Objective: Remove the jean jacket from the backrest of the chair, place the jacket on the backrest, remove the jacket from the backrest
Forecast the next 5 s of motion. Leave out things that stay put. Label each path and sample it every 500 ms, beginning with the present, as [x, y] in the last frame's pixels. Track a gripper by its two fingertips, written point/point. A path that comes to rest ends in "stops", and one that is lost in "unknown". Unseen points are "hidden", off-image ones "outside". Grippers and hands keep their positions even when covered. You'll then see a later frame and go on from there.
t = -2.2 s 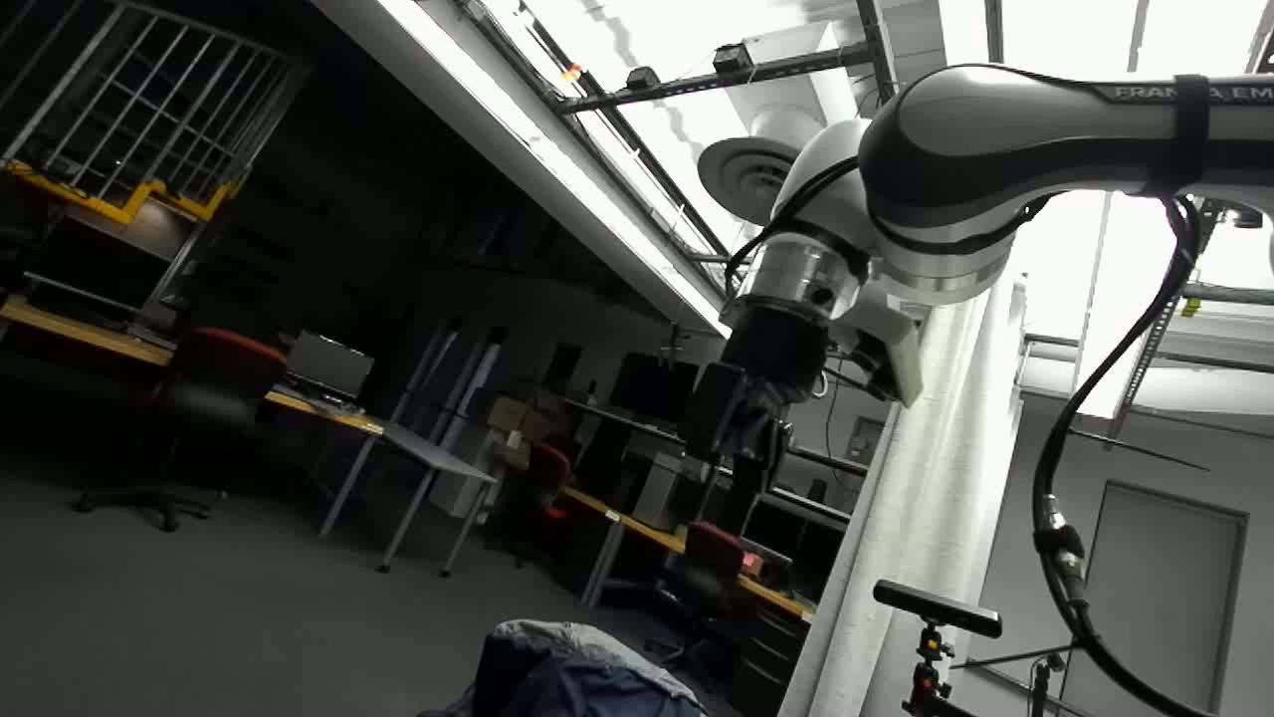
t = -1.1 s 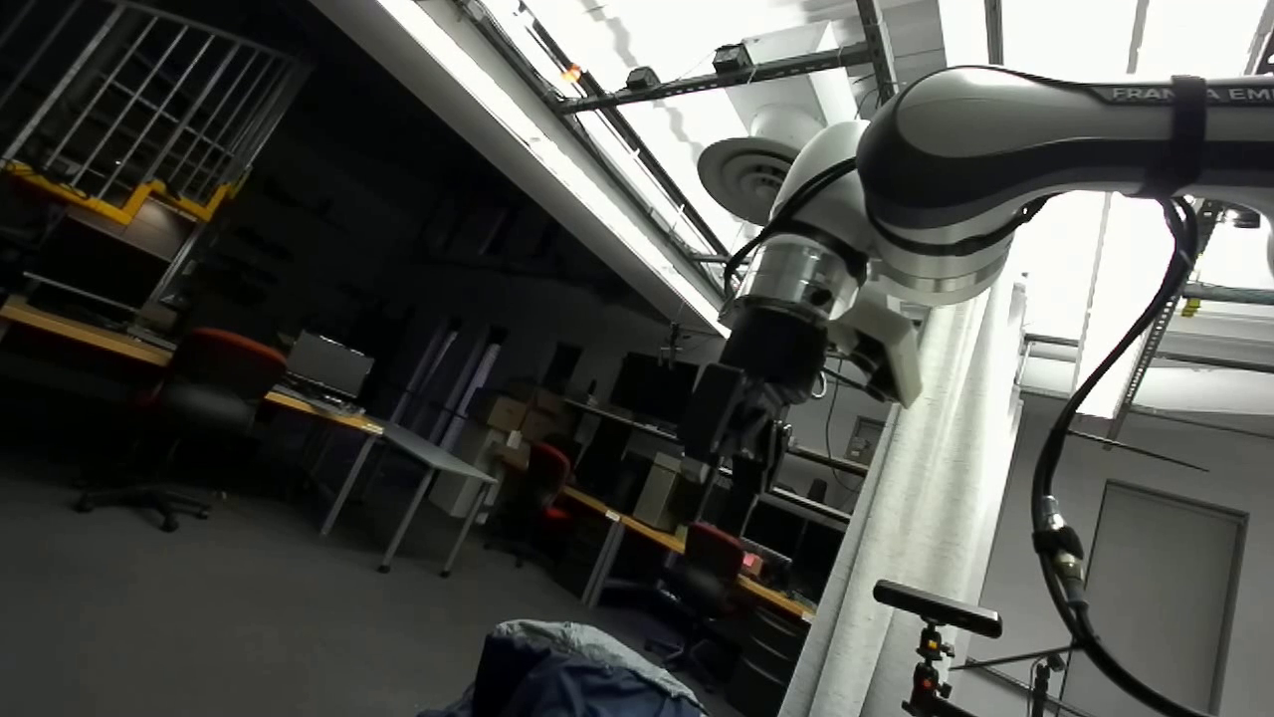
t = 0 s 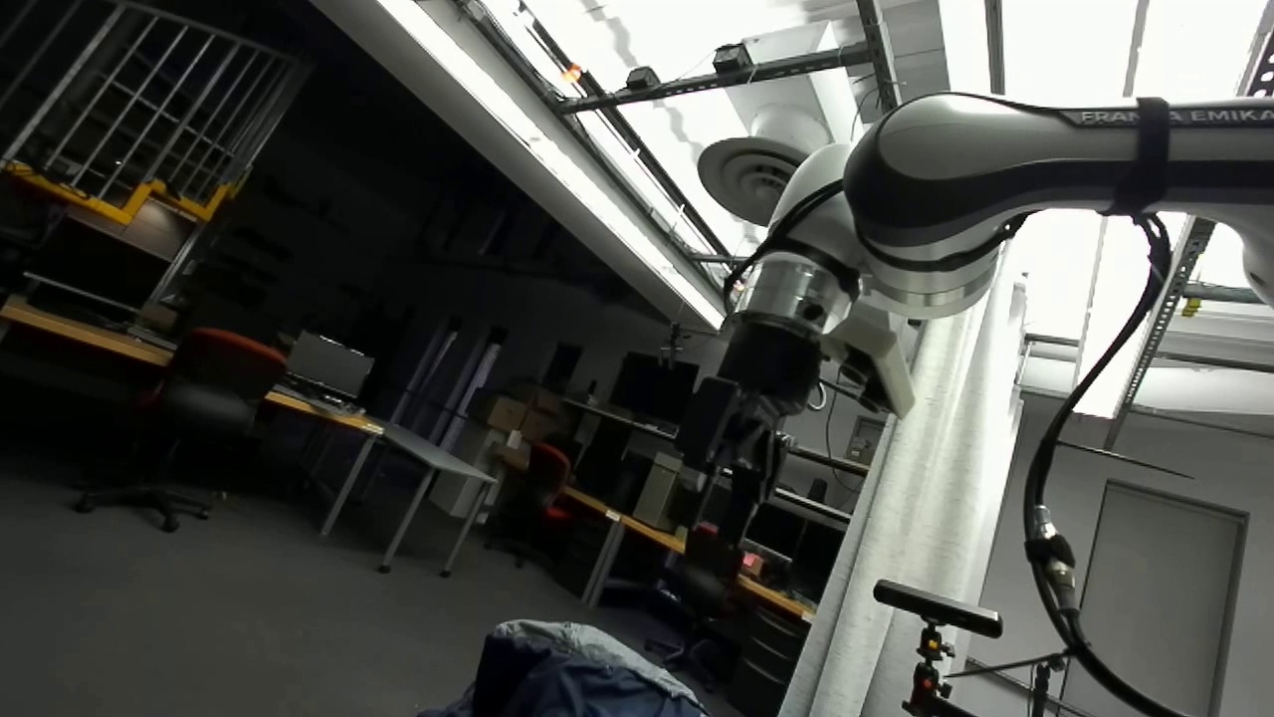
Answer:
gripper: [729, 539]/[684, 524] [744, 567]/[695, 548] [730, 571]/[680, 553] [726, 568]/[677, 550] [712, 583]/[663, 575] [656, 588]/[606, 585] [603, 615]/[553, 613] [579, 641]/[528, 638] [570, 664]/[517, 664] [560, 669]/[532, 669] [572, 631]/[569, 630]

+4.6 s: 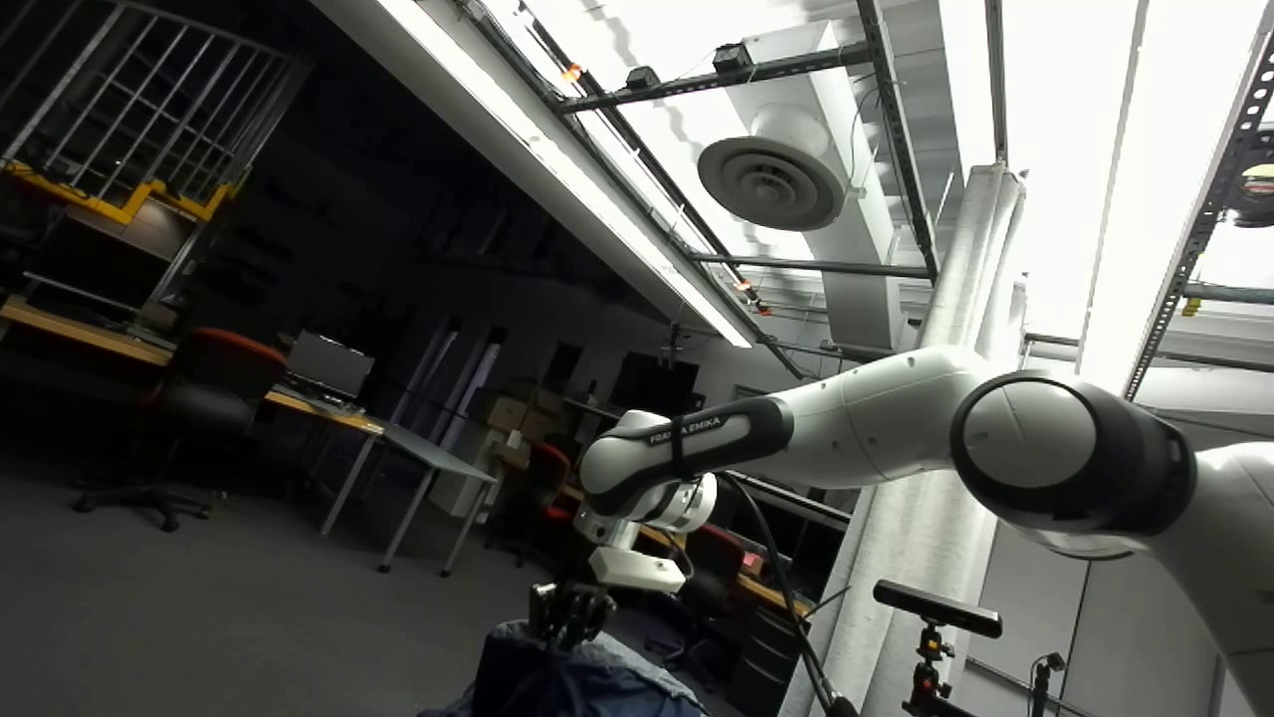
blue jean jacket: [573, 681] [570, 666] [565, 637] [524, 583] [487, 536] [481, 504] [468, 539] [447, 588] [458, 646] hidden hidden
gripper: [560, 666]/[539, 666] [577, 615]/[575, 615] [597, 514]/[595, 513] [589, 405]/[587, 404] [583, 324]/[580, 323] [609, 249]/[606, 247] [613, 246]/[611, 244] [567, 373]/[565, 372] [521, 520]/[519, 519] [566, 681]/[562, 681] [620, 710]/outside

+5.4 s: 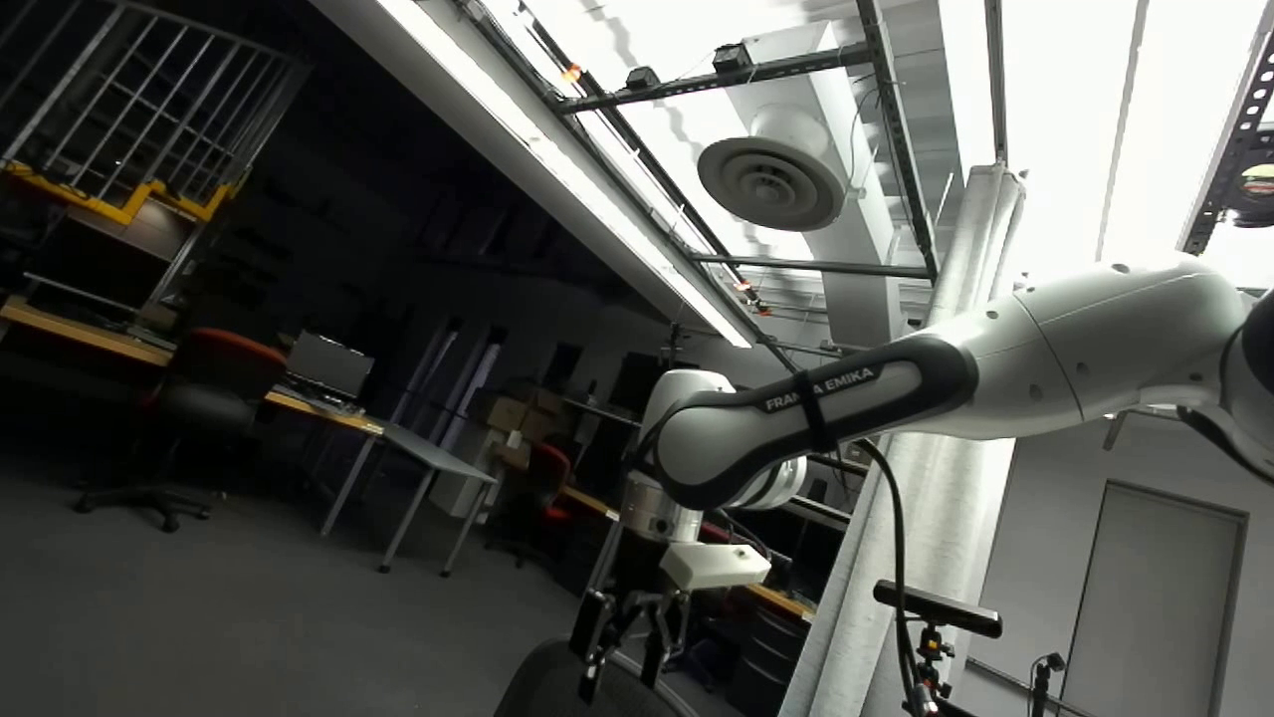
gripper: [647, 682]/[590, 698] [657, 652]/[600, 662] [656, 652]/[600, 662] [640, 715]/outside outside outside outside outside outside outside outside

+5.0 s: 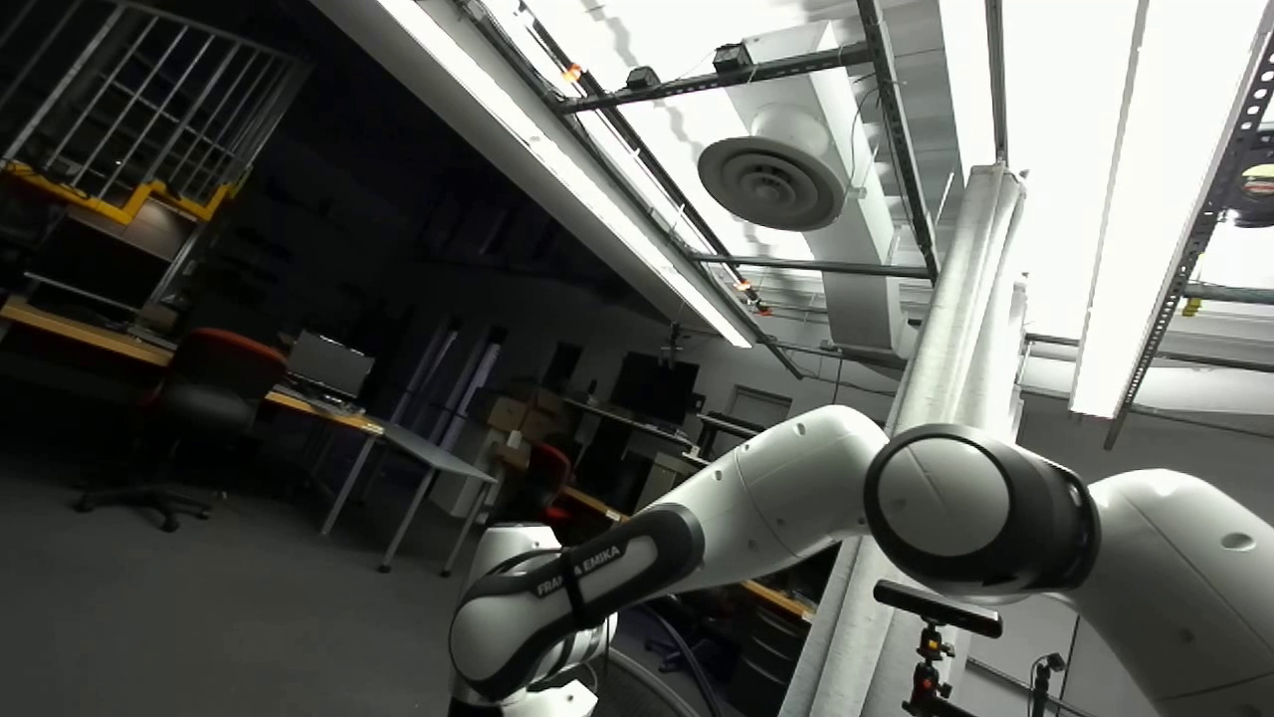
blue jean jacket: hidden hidden hidden hidden hidden hidden hidden hidden [494, 635] [524, 618] [553, 601]
gripper: outside outside outside outside outside outside outside [505, 619]/[502, 619] [538, 522]/[535, 521] [586, 445]/[584, 444] [653, 401]/[651, 400]

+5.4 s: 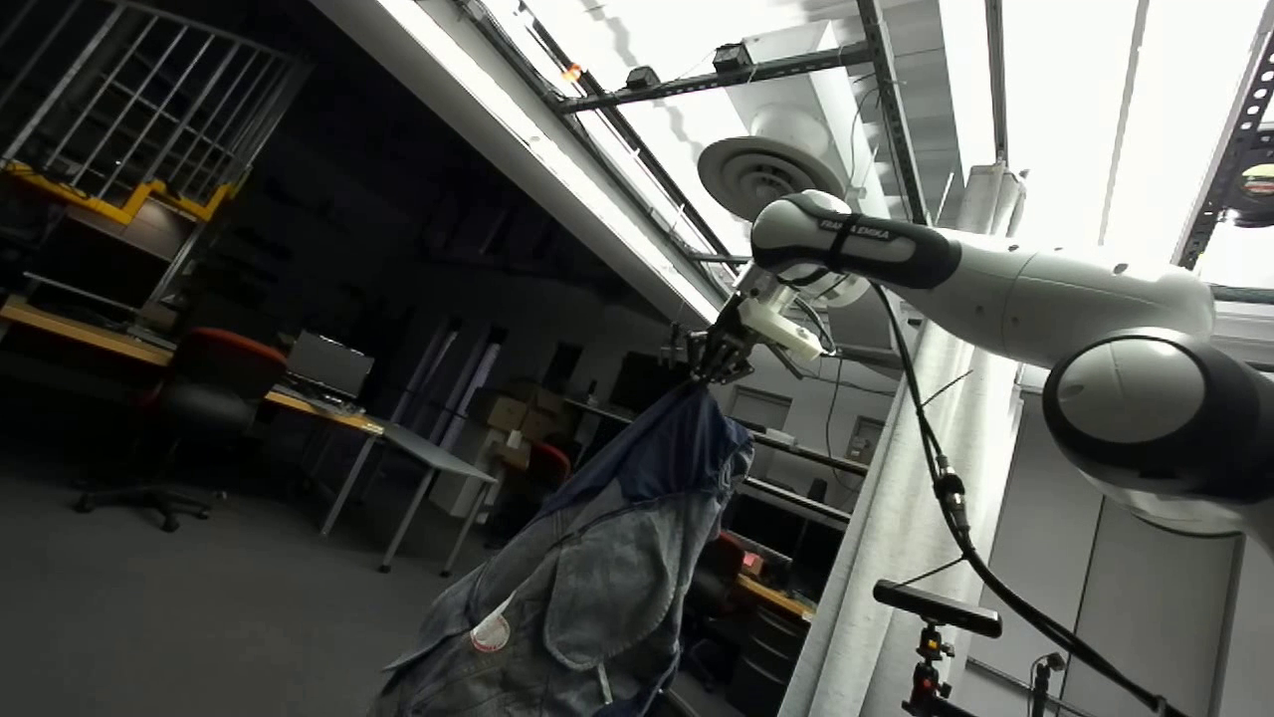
blue jean jacket: [577, 588] [602, 609] [613, 638] [613, 659] [609, 661] stops
gripper: [694, 397]/[692, 396] [736, 456]/[734, 455] [774, 543]/[772, 543] [798, 640]/[796, 640] [827, 677]/[796, 674] [843, 673]/[786, 668] [847, 669]/[790, 663] [844, 671]/[786, 665] [809, 690]/[769, 684] [781, 690]/[774, 689] [795, 699]/[791, 699]

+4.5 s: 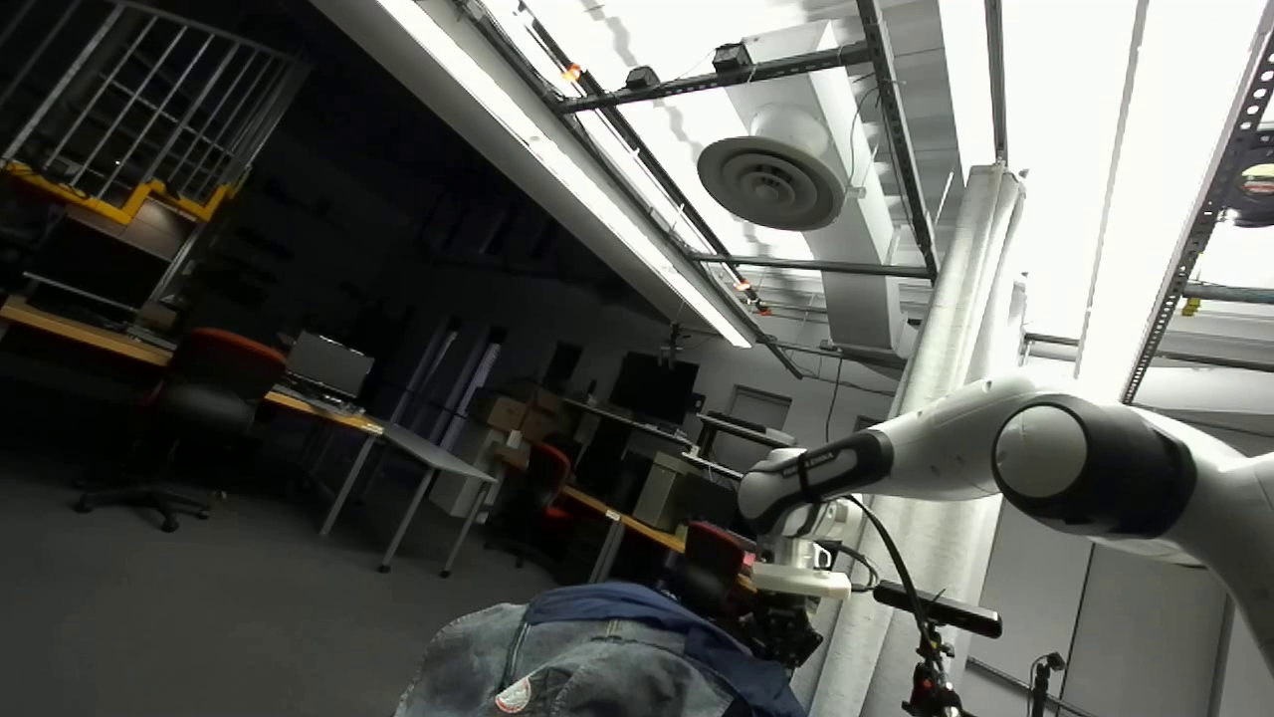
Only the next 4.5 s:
blue jean jacket: [599, 661] [603, 665] [624, 657] [641, 652] [647, 653] [587, 664] stops
gripper: [779, 692]/[775, 691] [796, 696]/[792, 695] [796, 610]/[793, 609] [797, 570]/[794, 569] [818, 581]/[812, 578] [828, 618]/[792, 608] [805, 593]/[755, 581] [758, 574]/[708, 559] [710, 627]/[654, 608] [691, 688]/[632, 671]

